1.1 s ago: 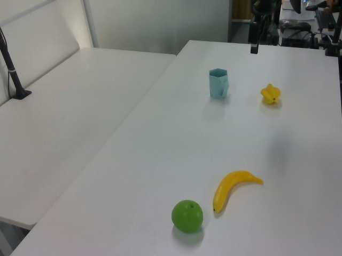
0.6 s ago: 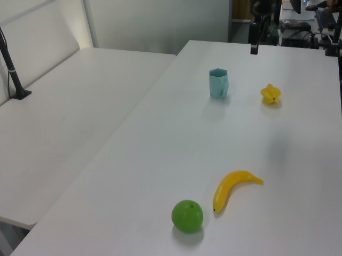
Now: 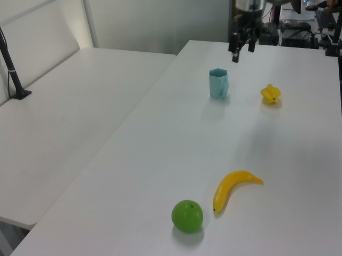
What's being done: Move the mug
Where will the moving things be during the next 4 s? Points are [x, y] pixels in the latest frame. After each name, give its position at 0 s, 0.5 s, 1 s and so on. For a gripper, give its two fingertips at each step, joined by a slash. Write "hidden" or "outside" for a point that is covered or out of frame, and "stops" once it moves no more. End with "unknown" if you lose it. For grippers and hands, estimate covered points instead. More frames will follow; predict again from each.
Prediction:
teal hexagonal mug: [219, 84] [219, 84] [219, 84] [217, 83] [216, 91] [221, 106] [226, 114] [228, 115] [229, 115]
robot gripper: [235, 62]/[251, 51] [219, 80]/[240, 74] [218, 93]/[231, 90] [221, 93]/[228, 90] [223, 100]/[229, 97] [234, 114]/[238, 110] [240, 120]/[243, 116] [246, 120]/[248, 110] [247, 93]/[254, 78]

